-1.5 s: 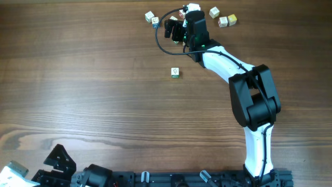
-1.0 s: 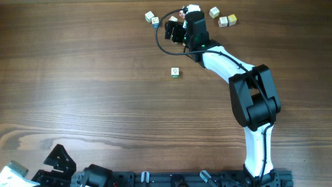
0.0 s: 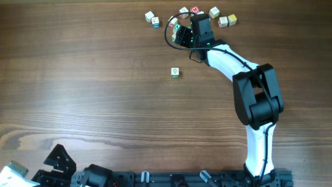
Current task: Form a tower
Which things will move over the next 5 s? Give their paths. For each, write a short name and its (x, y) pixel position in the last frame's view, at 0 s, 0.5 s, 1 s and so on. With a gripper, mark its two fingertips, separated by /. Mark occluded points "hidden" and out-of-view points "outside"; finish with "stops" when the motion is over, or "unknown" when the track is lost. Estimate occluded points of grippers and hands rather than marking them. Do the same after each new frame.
robot's right gripper: (178, 33)/(194, 38) (181, 37)/(195, 43) (184, 39)/(194, 42) (186, 39)/(192, 40) (187, 37)/(194, 38) (183, 39)/(190, 39) (177, 56)/(185, 56) (175, 61)/(182, 61) (173, 64)/(180, 64) stops

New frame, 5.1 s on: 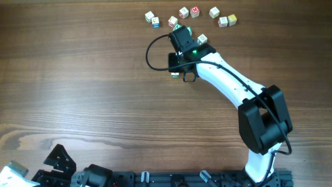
robot's right gripper: (174, 64)/(180, 64) (175, 66)/(181, 66) (172, 69)/(179, 69) (173, 68)/(180, 68) (172, 68)/(180, 68) (169, 69)/(184, 69) (163, 70)/(186, 69) (163, 71)/(186, 70) (163, 72)/(186, 70) (164, 72)/(187, 70) (158, 67)/(181, 65)

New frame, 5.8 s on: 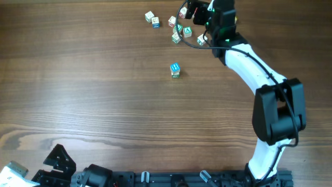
robot's right gripper: outside/(211, 3) (182, 11)/(205, 12) (193, 32)/(214, 27) (198, 42)/(205, 39) (204, 37)/(210, 36) (204, 38)/(211, 38) (179, 55)/(185, 54) (177, 59)/(184, 58) (172, 63)/(178, 61) (172, 67)/(178, 64) (172, 67)/(178, 64)

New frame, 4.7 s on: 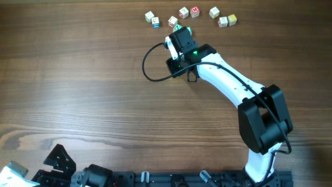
robot's right gripper: (172, 67)/(178, 64) (172, 67)/(179, 64) (165, 71)/(186, 60) (166, 75)/(187, 67) (168, 71)/(182, 66) (171, 70)/(179, 67) (172, 70)/(178, 68) (173, 71)/(179, 69) (175, 67)/(182, 67) stops

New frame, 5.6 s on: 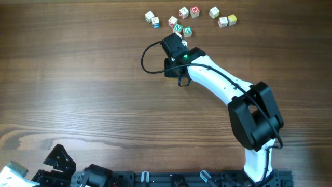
robot's right gripper: (172, 69)/(179, 69) (172, 70)/(179, 70) (172, 70)/(179, 69) (168, 70)/(183, 69) (166, 73)/(186, 72) (163, 71)/(186, 69) (157, 61)/(183, 62) (153, 43)/(179, 46) (158, 54)/(182, 56) (163, 62)/(187, 65) (164, 64)/(187, 66)

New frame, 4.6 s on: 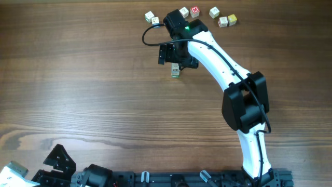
robot's right gripper: (163, 62)/(187, 65) (164, 65)/(187, 68) (166, 68)/(185, 70) (168, 68)/(183, 70) (170, 68)/(182, 70) (171, 68)/(180, 69) stops

